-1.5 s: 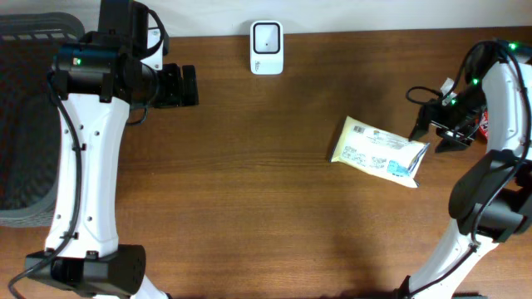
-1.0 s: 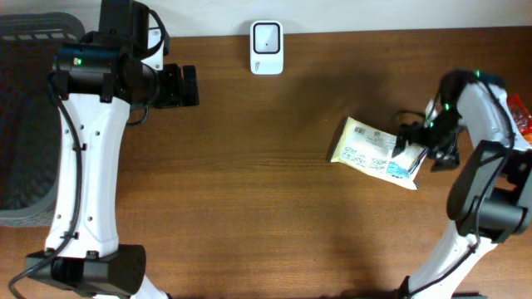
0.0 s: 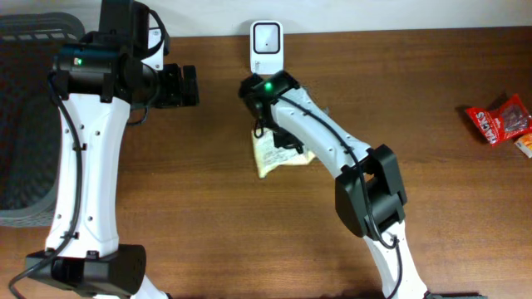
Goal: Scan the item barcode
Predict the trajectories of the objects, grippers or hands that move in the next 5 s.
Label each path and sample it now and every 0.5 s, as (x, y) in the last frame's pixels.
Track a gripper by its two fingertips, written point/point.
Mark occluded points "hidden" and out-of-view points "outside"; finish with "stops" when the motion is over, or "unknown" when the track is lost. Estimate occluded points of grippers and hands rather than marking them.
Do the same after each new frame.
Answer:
yellow snack bag: (287, 145) (340, 131) (393, 116) (360, 127) (327, 138) (289, 92) (268, 48) (260, 33) (275, 34) (359, 67) (444, 100)
right gripper: (298, 150)/(288, 146) (346, 132)/(346, 131) (394, 114)/(404, 116) (364, 125)/(367, 124) (334, 137)/(331, 132) (294, 100)/(290, 91) (269, 62)/(270, 50) (257, 47)/(262, 37) (275, 48)/(280, 38) (366, 76)/(367, 66) (456, 104)/(455, 94)

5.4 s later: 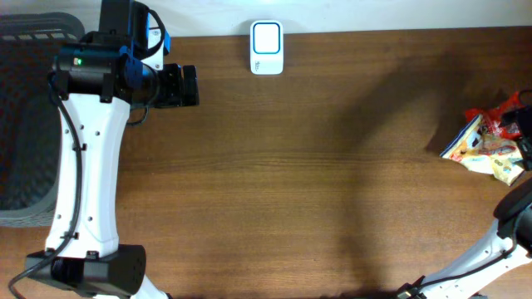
left gripper: (190, 68)/(191, 103) (190, 68)/(191, 103) (190, 68)/(191, 103) (190, 68)/(191, 103) (190, 68)/(191, 103) (189, 68)/(191, 103) (189, 69)/(191, 104) (178, 115)/(197, 142) (147, 187)/(194, 194) (126, 190)/(175, 184) (128, 189)/(177, 184)
right gripper: (517, 152)/(514, 140) (449, 143)/(439, 126) (411, 213)/(416, 186) (382, 179)/(437, 169) (376, 177)/(424, 173) (376, 179)/(425, 176) stops

